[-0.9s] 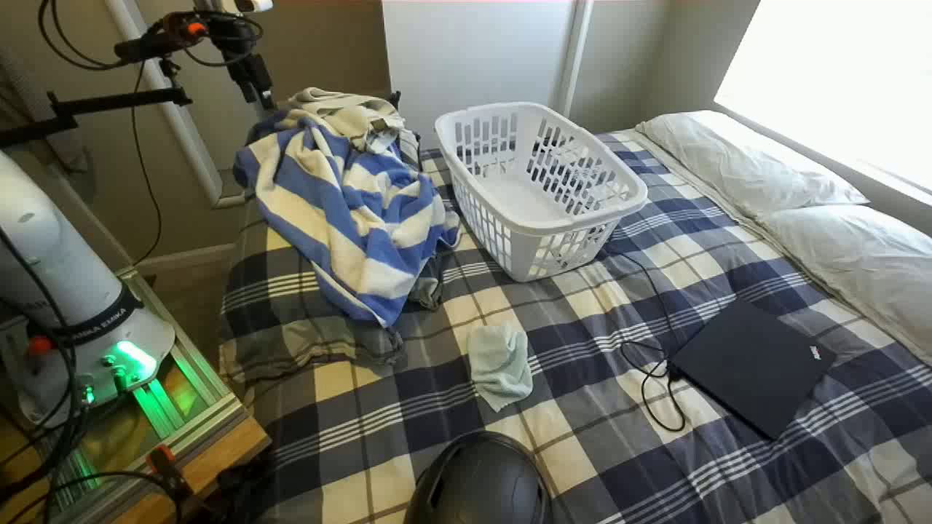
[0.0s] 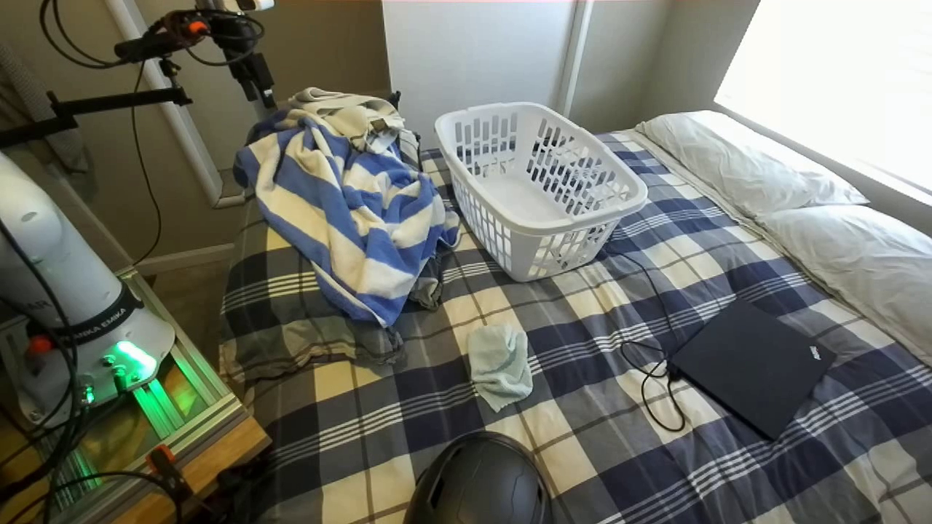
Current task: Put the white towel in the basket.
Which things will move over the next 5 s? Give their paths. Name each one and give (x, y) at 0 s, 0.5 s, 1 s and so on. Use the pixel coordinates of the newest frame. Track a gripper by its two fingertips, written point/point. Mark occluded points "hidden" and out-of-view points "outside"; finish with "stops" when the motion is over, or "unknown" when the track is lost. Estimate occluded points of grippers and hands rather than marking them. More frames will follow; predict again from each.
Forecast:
white towel with dark stripes: (351, 118) (351, 118) (351, 118) (351, 117) (351, 115) (356, 102) (382, 84) (410, 87) (425, 90) (441, 93) (461, 98)
gripper: (271, 107)/(255, 100) (289, 92)/(273, 84) (305, 100)/(289, 89) (312, 98)/(301, 89) (315, 96)/(313, 94) (346, 59)/(345, 58) (393, 5)/(393, 4) (406, 1)/outside outside (460, 1)/outside outside

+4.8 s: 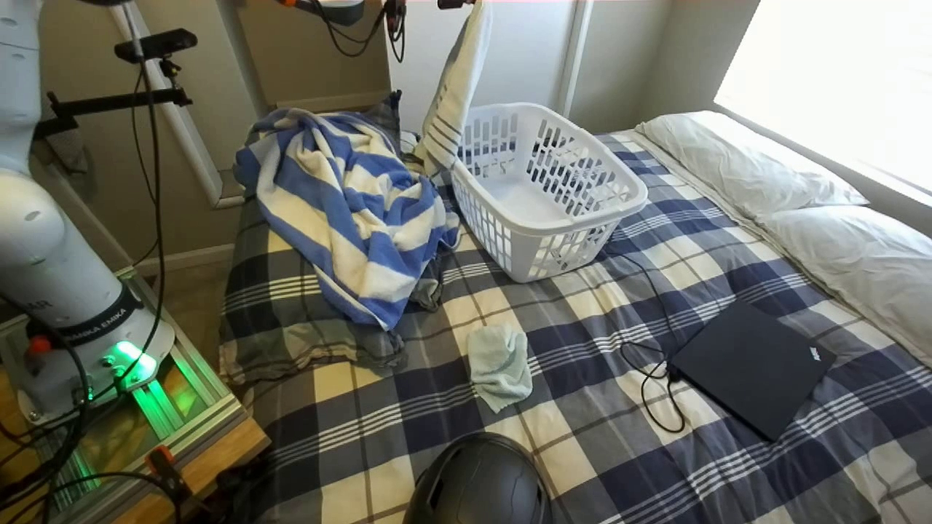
white towel with dark stripes: (453, 96) (473, 102) (492, 112) (504, 156) (515, 201) (518, 213) stops
gripper: outside outside outside (524, 56)/(525, 54) (515, 67)/(522, 50) (513, 33)/(520, 4) (512, 58)/(510, 30) (520, 32)/(507, 12) (499, 2)/outside (472, 44)/(441, 31) (467, 56)/(436, 43)

